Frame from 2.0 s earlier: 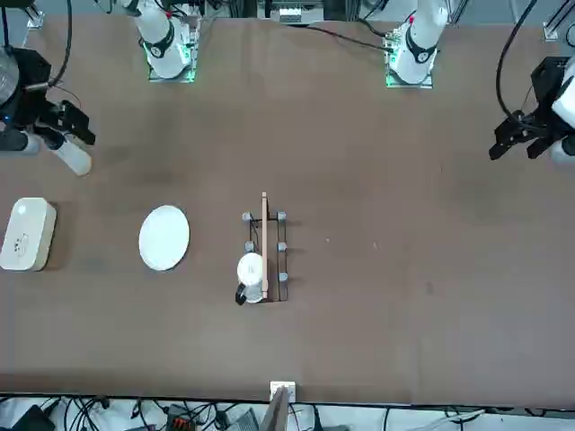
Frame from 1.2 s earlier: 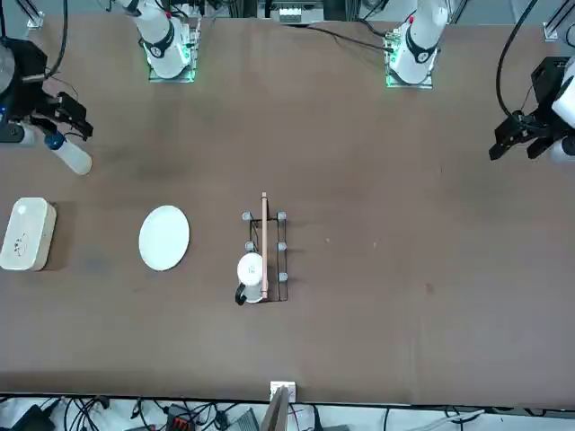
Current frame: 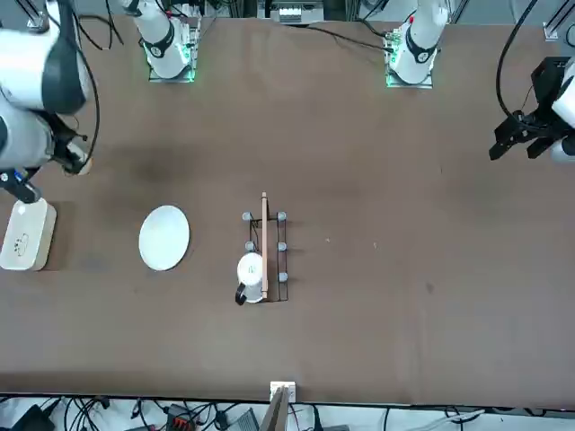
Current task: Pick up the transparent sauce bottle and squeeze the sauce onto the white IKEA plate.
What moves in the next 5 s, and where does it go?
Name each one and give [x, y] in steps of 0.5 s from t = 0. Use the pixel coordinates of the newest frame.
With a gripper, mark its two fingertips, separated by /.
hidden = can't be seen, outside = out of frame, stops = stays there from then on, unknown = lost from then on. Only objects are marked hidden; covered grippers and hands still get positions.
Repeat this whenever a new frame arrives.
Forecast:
transparent sauce bottle with blue cap: [70, 154] hidden [70, 154] [70, 154] [70, 154] [70, 154] [70, 153] [70, 153] [67, 162] [51, 173] [65, 192]
left gripper: [83, 167]/[66, 171] [88, 165]/[57, 171] [86, 160]/[59, 174] [89, 152]/[65, 172] [87, 147]/[66, 170] [81, 144]/[59, 166] [77, 142]/[56, 161] [75, 141]/[57, 157] [73, 149]/[56, 167] [57, 159]/[42, 181] [67, 178]/[54, 203]

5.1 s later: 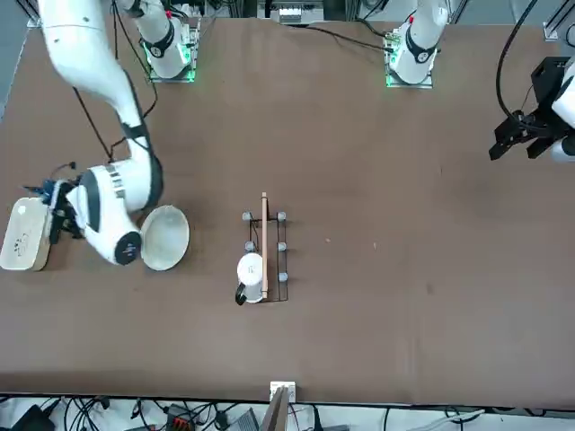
transparent sauce bottle with blue cap: [68, 197] [125, 225] [164, 222] [179, 220] [194, 218] [198, 222] [199, 228] [192, 233] [185, 236] [178, 235] [177, 228]
left gripper: [69, 182]/[57, 208] [123, 212]/[119, 239] [162, 209]/[162, 235] [174, 209]/[177, 234] [186, 208]/[193, 233] [188, 213]/[196, 237] [189, 218]/[196, 242] [187, 222]/[192, 246] [183, 225]/[187, 248] [176, 224]/[181, 246] [174, 217]/[180, 239]

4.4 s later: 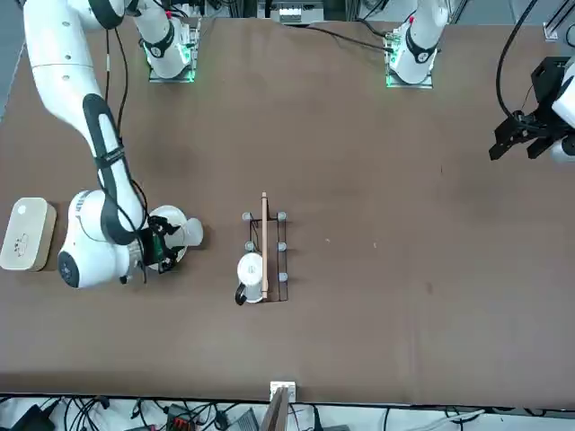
transparent sauce bottle with blue cap: [178, 236] [177, 230] [176, 224] [176, 216] [185, 211] [191, 213] [192, 221] [185, 227] [183, 224] [180, 222] [170, 221]
left gripper: [176, 225]/[181, 248] [174, 219]/[180, 241] [173, 212]/[180, 234] [172, 205]/[181, 226] [182, 199]/[190, 221] [188, 202]/[196, 224] [188, 210]/[195, 233] [182, 215]/[188, 238] [178, 213]/[184, 236] [175, 211]/[181, 234] [166, 210]/[170, 233]

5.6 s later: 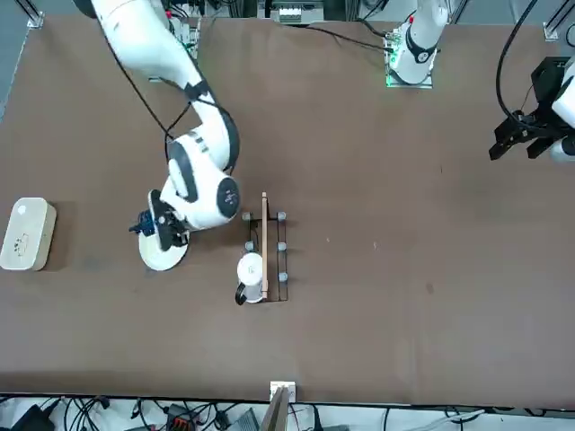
transparent sauce bottle with blue cap: [167, 215] [136, 203] [104, 189] [80, 173] [68, 157] [64, 148] [66, 150] [68, 151] stops
left gripper: [162, 205]/[167, 228] [135, 190]/[132, 215] [108, 177]/[96, 199] [85, 162]/[70, 181] [74, 145]/[58, 163] [71, 136]/[54, 154] [74, 137]/[55, 155] [79, 139]/[58, 159] [85, 141]/[62, 164] [92, 149]/[66, 172] [103, 178]/[73, 192]

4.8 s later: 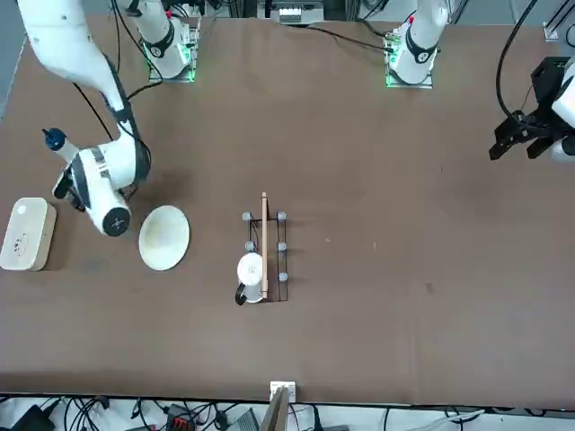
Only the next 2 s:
left gripper: [96, 163]/[69, 181] [110, 193]/[76, 203] [118, 221]/[82, 223] [121, 213]/[87, 216] [113, 196]/[79, 198]

